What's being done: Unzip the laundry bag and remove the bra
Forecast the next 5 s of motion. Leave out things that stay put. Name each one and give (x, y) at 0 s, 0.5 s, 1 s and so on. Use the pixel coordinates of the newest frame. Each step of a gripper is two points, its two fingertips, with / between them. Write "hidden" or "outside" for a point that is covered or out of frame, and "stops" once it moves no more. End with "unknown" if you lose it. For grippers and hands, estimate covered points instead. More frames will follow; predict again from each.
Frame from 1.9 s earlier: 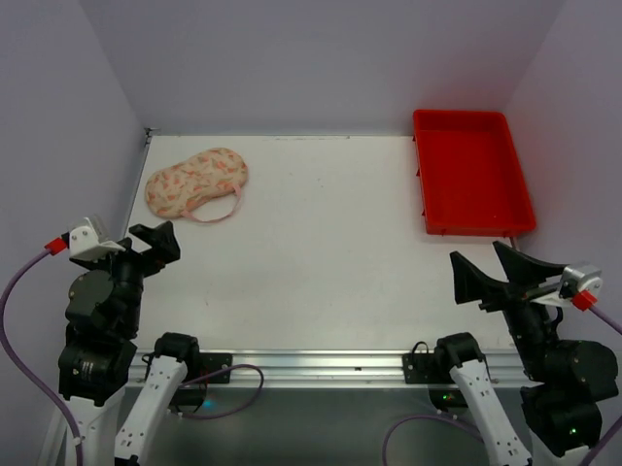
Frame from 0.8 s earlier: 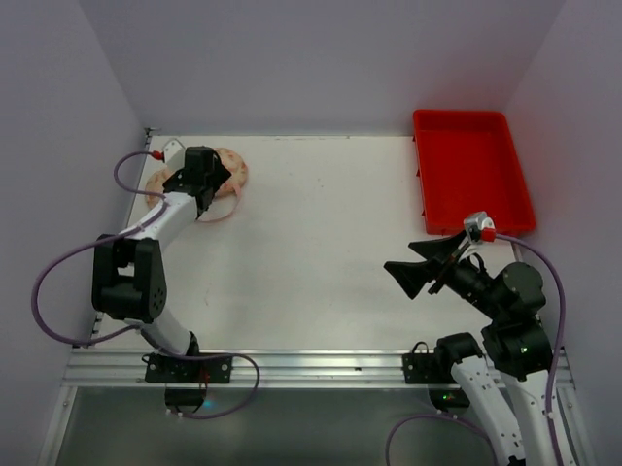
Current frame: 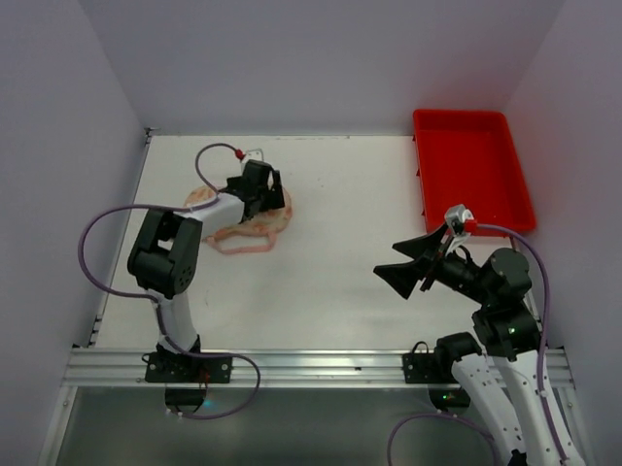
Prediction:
floral mesh laundry bag: (240, 213) (250, 238) (253, 242) (278, 232) (285, 234) (287, 230) (298, 226) stops
robot's left gripper: (248, 204)/(277, 199) (215, 224)/(246, 211) (219, 221)/(246, 207) (257, 192)/(286, 196) (262, 185)/(295, 186) (274, 232)/(303, 226) (286, 216)/(313, 229) (269, 201)/(300, 212) (249, 248)/(281, 248) (251, 251)/(283, 252) (256, 250)/(287, 251)
robot's right gripper: (376, 268)/(392, 247) (367, 272)/(381, 251) (367, 272)/(380, 251) (367, 270)/(381, 250) (367, 261)/(385, 245) (361, 244)/(382, 238) (353, 253)/(374, 246) (347, 246)/(372, 247) (330, 215)/(355, 227) (322, 213)/(340, 224) (326, 219)/(326, 219)

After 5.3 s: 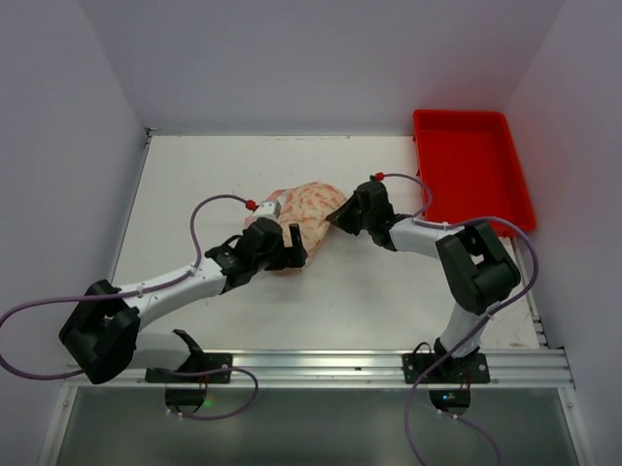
floral mesh laundry bag: (299, 223) (300, 223) (301, 226) (302, 227) (305, 230) (310, 235) (310, 234) (310, 233) (310, 232) (312, 230) (316, 229)
robot's left gripper: (276, 257)/(306, 254) (290, 281)/(313, 277) (294, 278)/(304, 274) (300, 276)/(300, 276) (285, 263)/(285, 263) (273, 266)/(293, 265) (300, 293)/(310, 291) (302, 281)/(311, 279) (299, 279)/(307, 276) (296, 280)/(296, 280) (281, 274)/(281, 274)
robot's right gripper: (328, 218)/(328, 218) (328, 221)/(328, 221) (330, 227)/(330, 227) (331, 229)/(331, 229) (337, 236)/(337, 236) (338, 240)/(338, 240) (338, 240)/(338, 240) (338, 240)/(338, 240) (338, 240)/(338, 240) (341, 240)/(341, 240) (344, 213)/(345, 213)

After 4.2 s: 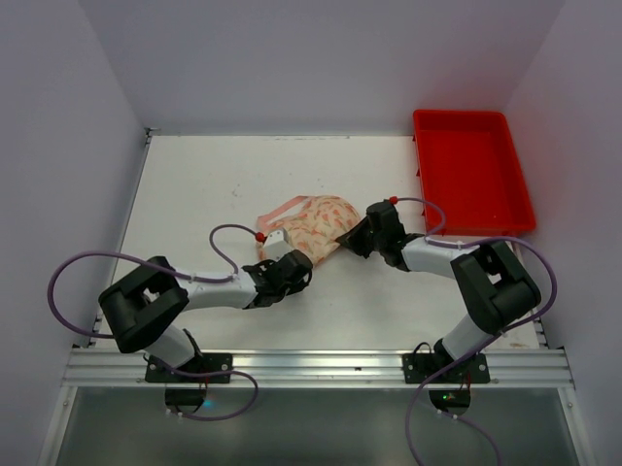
floral mesh laundry bag: (310, 231) (314, 230) (318, 228) (322, 225) (322, 226) (319, 227) (308, 228) (277, 243) (285, 251) (299, 243) (313, 233)
robot's left gripper: (300, 278)/(302, 277) (287, 278)/(287, 278) (293, 278)/(293, 278) (326, 276)/(326, 276) (328, 277)/(328, 277) (317, 276)/(317, 276) (278, 264)/(278, 264) (295, 284)/(295, 284) (326, 274)/(326, 274) (325, 275)/(325, 275) (293, 266)/(293, 266)
robot's right gripper: (338, 240)/(338, 240) (352, 226)/(352, 226) (341, 208)/(355, 213) (333, 259)/(355, 273) (320, 258)/(337, 275) (324, 265)/(324, 265) (336, 252)/(336, 252) (330, 231)/(349, 237) (324, 255)/(344, 268) (321, 264)/(323, 267) (347, 246)/(347, 246)

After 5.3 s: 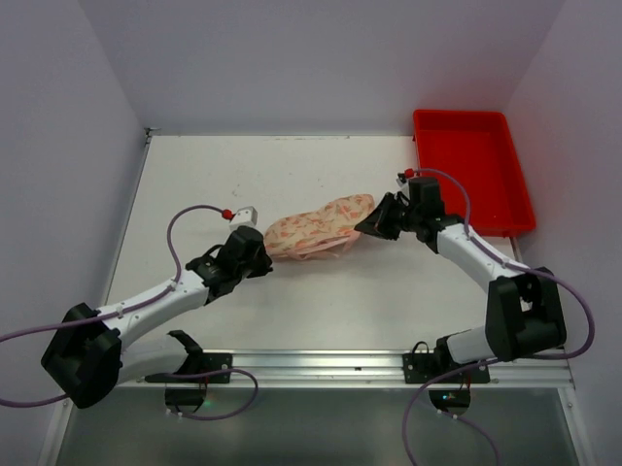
floral mesh laundry bag: (319, 228) (330, 225) (338, 223) (334, 223) (309, 227) (297, 230) (300, 230) (298, 234) (303, 241) (307, 247) (315, 240)
pink bra: (321, 236) (333, 230) (342, 226) (338, 227) (314, 232) (301, 234) (303, 232) (301, 235) (307, 242) (313, 248) (320, 242)
robot's left gripper: (269, 260)/(269, 260) (297, 281)/(297, 281) (340, 273)/(340, 273) (332, 275)/(332, 275) (282, 273)/(282, 273) (311, 278)/(311, 278) (331, 279)/(331, 279) (307, 278)/(307, 278) (272, 281)/(290, 278) (258, 260)/(283, 252) (266, 242)/(288, 238)
robot's right gripper: (358, 228)/(358, 228) (352, 223)/(373, 236) (329, 251)/(348, 268) (333, 261)/(333, 261) (329, 238)/(329, 238) (336, 240)/(358, 252) (324, 254)/(339, 269) (330, 259)/(331, 260) (322, 282)/(333, 291) (328, 236)/(353, 235) (320, 223)/(337, 217)

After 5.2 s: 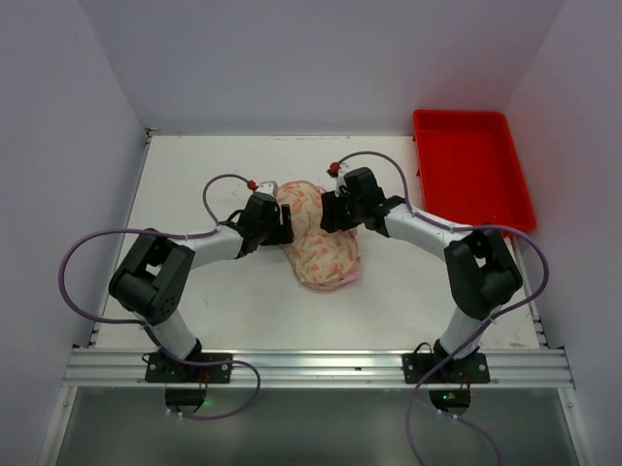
floral mesh laundry bag: (320, 237) (324, 236) (327, 236) (343, 235) (330, 239) (322, 244) stops
white bra: hidden hidden hidden (354, 233) (313, 244) (309, 252) (307, 250) (305, 249) (325, 234) (440, 144) (464, 170)
pink bra: (325, 239) (328, 238) (331, 238) (351, 237) (344, 241) (357, 234) stops
robot's left gripper: (271, 235)/(293, 234) (279, 230)/(301, 231) (280, 230)/(302, 232) (278, 225)/(304, 225) (225, 223)/(256, 218) (222, 243)/(253, 238) (231, 251)/(260, 245) (235, 259)/(264, 253) (231, 242)/(261, 237) (221, 227)/(254, 225) (221, 231)/(254, 230)
robot's right gripper: (322, 225)/(335, 221) (335, 223)/(350, 219) (328, 220)/(340, 218) (351, 209)/(351, 209) (295, 215)/(299, 213) (285, 224)/(311, 213) (313, 229)/(339, 222) (317, 243)/(321, 242) (327, 208)/(327, 208) (460, 101)/(460, 101) (467, 132)/(467, 132)

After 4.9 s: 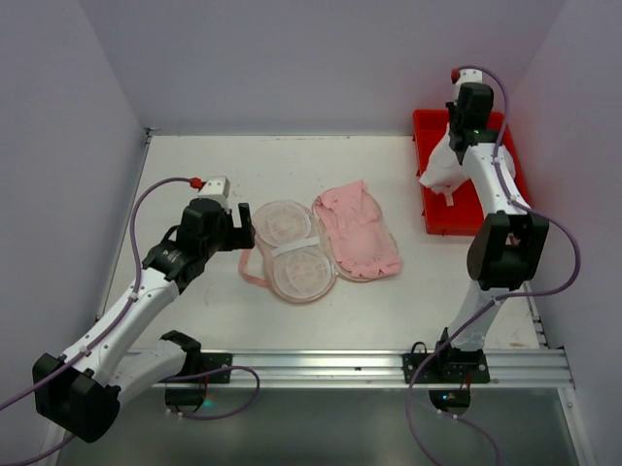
floral mesh laundry bag: (322, 246) (322, 246) (322, 246) (319, 246) (294, 253) (281, 256) stops
white bra: (463, 167) (469, 188) (471, 195) stops
pink bra: (357, 232) (357, 232) (357, 232) (355, 234) (332, 255) (320, 266) (322, 265) (338, 246) (413, 154) (454, 150) (454, 172)
robot's left gripper: (221, 231)/(254, 230) (222, 234)/(254, 233) (236, 238)/(266, 235) (248, 240)/(276, 235) (229, 238)/(258, 231) (239, 251)/(267, 245) (245, 254)/(272, 247) (245, 252)/(272, 246) (239, 257)/(267, 251) (239, 256)/(267, 250) (234, 248)/(263, 242)
robot's right gripper: (470, 122)/(470, 122) (465, 158)/(482, 160) (399, 149)/(430, 154) (309, 260)/(336, 254) (274, 267)/(302, 258) (311, 273)/(342, 271) (313, 275)/(320, 275) (332, 246)/(334, 246) (442, 122)/(444, 122) (471, 131)/(472, 131) (452, 141)/(481, 152)

